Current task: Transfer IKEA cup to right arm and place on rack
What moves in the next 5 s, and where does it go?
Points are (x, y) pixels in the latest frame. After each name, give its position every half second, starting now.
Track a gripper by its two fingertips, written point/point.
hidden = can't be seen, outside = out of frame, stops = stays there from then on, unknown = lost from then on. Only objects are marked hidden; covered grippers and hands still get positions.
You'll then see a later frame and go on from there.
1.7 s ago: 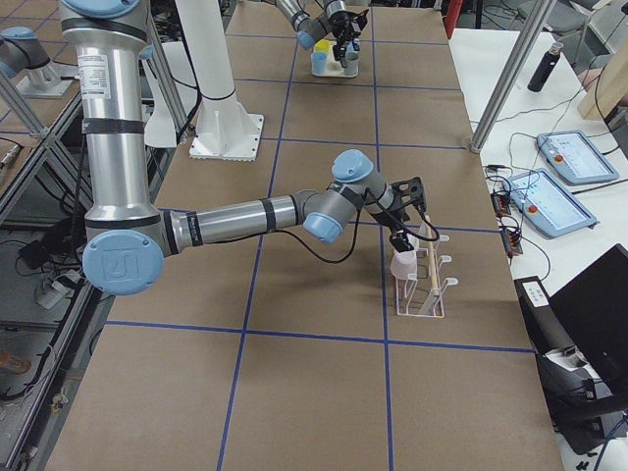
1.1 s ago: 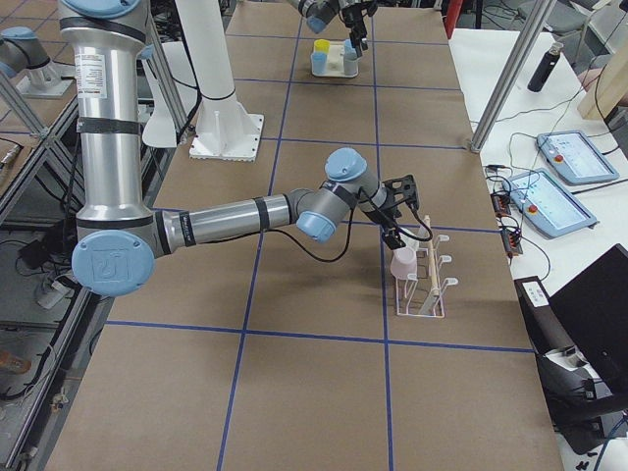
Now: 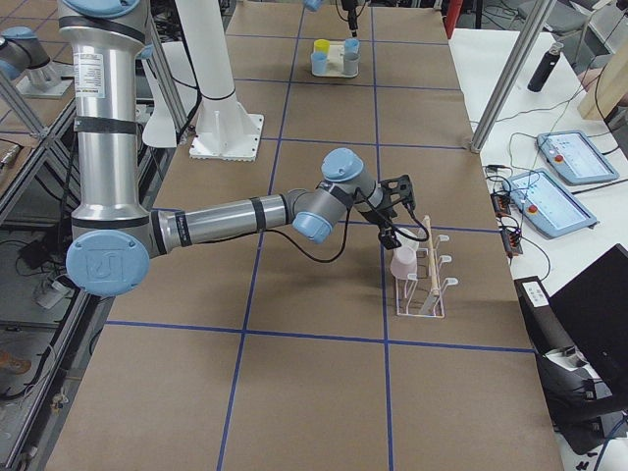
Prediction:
light blue cup: (351, 47) (351, 47) (351, 47) (355, 44) (362, 39) (370, 33) (369, 40) (365, 53) (354, 52) (345, 46) (345, 41)
robot's left gripper: (355, 32)/(354, 39) (354, 37)/(353, 43) (351, 42)/(351, 46) (350, 44)/(350, 44) (356, 32)/(357, 32) (366, 27)/(366, 27) (370, 33)/(371, 33) (360, 52)/(360, 52) (343, 58)/(344, 57) (338, 49)/(339, 49) (338, 45)/(338, 45)
robot's right gripper: (394, 218)/(398, 246) (393, 219)/(397, 246) (393, 219)/(397, 246) (392, 217)/(397, 244) (388, 209)/(394, 236) (378, 196)/(385, 223) (372, 158)/(373, 187) (376, 111)/(369, 140) (374, 84)/(363, 112) (368, 62)/(354, 89) (355, 50)/(343, 76)

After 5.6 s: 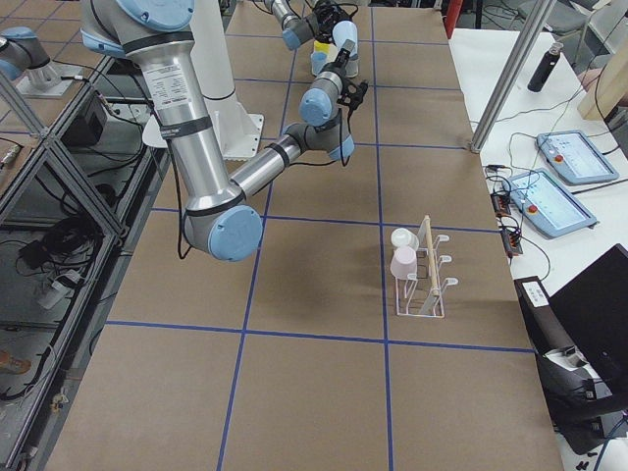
light blue cup: (344, 35) (342, 35) (339, 35) (337, 36) (336, 37) (345, 56) (362, 92) (379, 127) (393, 166) (404, 211) (413, 248)
robot's left gripper: (337, 45)/(338, 44) (333, 45)/(334, 45) (330, 46)/(331, 45) (329, 47)/(329, 46) (328, 47)/(328, 47) (324, 49)/(331, 43) (322, 53)/(342, 35) (326, 59)/(344, 40) (328, 67)/(346, 49) (329, 71)/(347, 53) (329, 72)/(347, 55)
robot's right gripper: (350, 43)/(338, 68) (348, 39)/(336, 64) (348, 38)/(336, 63) (347, 37)/(335, 62) (346, 37)/(335, 60) (346, 38)/(337, 55) (354, 48)/(346, 66) (372, 103)/(369, 123) (399, 157)/(399, 179) (413, 205)/(418, 225) (416, 238)/(423, 258)

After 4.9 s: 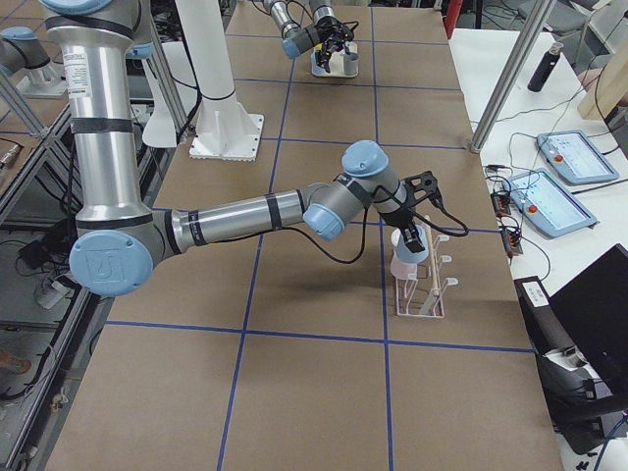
light blue cup: (412, 245) (414, 258) (416, 271) (412, 276) (409, 280) (407, 284) stops
robot's left gripper: (329, 72)/(347, 55) (329, 74)/(347, 57) (329, 74)/(347, 57) (329, 74)/(347, 57) (329, 74)/(347, 57) (333, 75)/(347, 57) (341, 78)/(347, 62) (344, 81)/(350, 67) (354, 77)/(358, 66) (365, 67)/(365, 64) (378, 47)/(376, 50)
robot's right gripper: (415, 232)/(422, 252) (419, 248)/(426, 267) (420, 255)/(427, 275) (418, 258)/(424, 278) (415, 263)/(421, 283) (413, 254)/(422, 282) (415, 238)/(425, 266) (432, 236)/(443, 268) (438, 233)/(449, 268) (424, 221)/(434, 255) (423, 203)/(434, 236)

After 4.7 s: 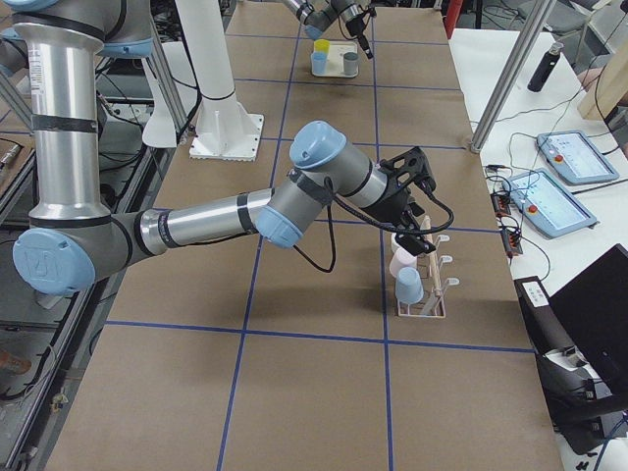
yellow cup: (321, 48) (321, 48) (321, 48) (321, 48) (321, 48) (321, 48) (321, 48) (322, 45) (326, 37) (350, 34) (371, 34)
robot's left gripper: (372, 59)/(371, 59) (381, 36)/(380, 40) (379, 20)/(378, 26) (348, 20)/(347, 25) (331, 34)/(332, 39) (323, 39)/(323, 44) (319, 42)/(319, 46) (319, 45)/(319, 46) (324, 35)/(324, 35) (351, 30)/(351, 30) (372, 37)/(372, 37)
robot's right gripper: (422, 215)/(433, 248) (421, 201)/(433, 233) (413, 202)/(424, 231) (406, 192)/(414, 223) (398, 190)/(406, 218) (396, 189)/(404, 217) (394, 190)/(403, 218) (392, 191)/(401, 219) (389, 188)/(399, 215) (380, 168)/(387, 195) (375, 131)/(373, 158)

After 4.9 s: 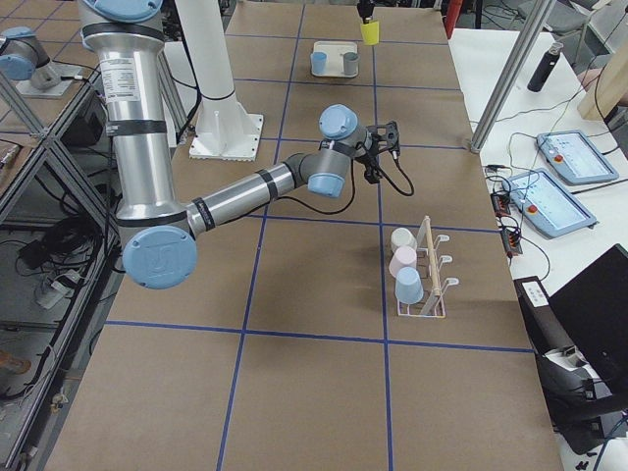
yellow cup: (370, 32) (373, 38) (376, 45) (379, 51) (372, 55) (364, 59) (358, 61) (355, 58) (362, 70) (372, 88) (382, 106)
robot's left gripper: (369, 33)/(369, 33) (375, 53)/(375, 52) (373, 55)/(374, 55) (370, 54)/(371, 54) (365, 56)/(366, 55) (356, 61)/(356, 61) (348, 62)/(349, 62) (347, 60)/(347, 60) (346, 60)/(347, 59) (339, 63)/(356, 47) (346, 62)/(362, 44)
robot's right gripper: (376, 140)/(377, 168) (372, 103)/(362, 129) (371, 74)/(355, 97) (371, 56)/(353, 77) (368, 53)/(351, 73) (368, 53)/(350, 72) (368, 55)/(350, 74) (368, 55)/(351, 73) (368, 56)/(355, 69) (369, 56)/(357, 70) (383, 88)/(376, 107)

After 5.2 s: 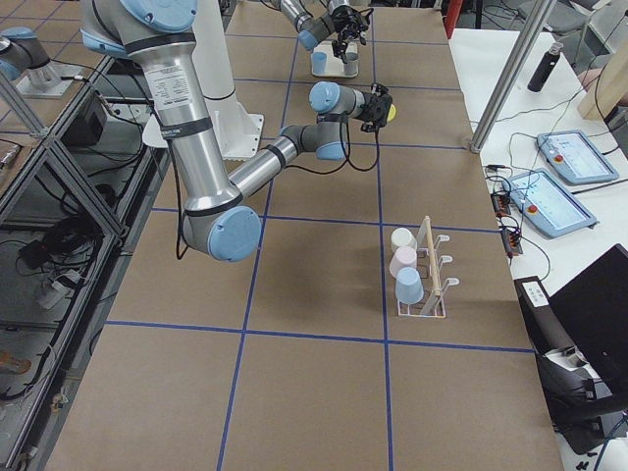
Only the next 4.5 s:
yellow cup: (385, 112) (416, 157) (433, 181) (449, 203) (457, 219) (455, 226) (448, 237) (437, 246) stops
robot's left gripper: (346, 63)/(363, 46) (348, 66)/(364, 50) (349, 70)/(365, 54) (348, 72)/(365, 57) (348, 72)/(365, 57) (348, 72)/(365, 57) (348, 72)/(365, 57) (350, 72)/(364, 57) (360, 59)/(367, 48) (369, 49)/(369, 46)
robot's right gripper: (391, 103)/(385, 122) (420, 151)/(420, 170) (462, 173)/(463, 190) (474, 200)/(473, 216) (467, 209)/(466, 225) (466, 218)/(464, 234) (462, 225)/(460, 241) (458, 217)/(455, 238) (453, 199)/(450, 222) (432, 180)/(429, 205)

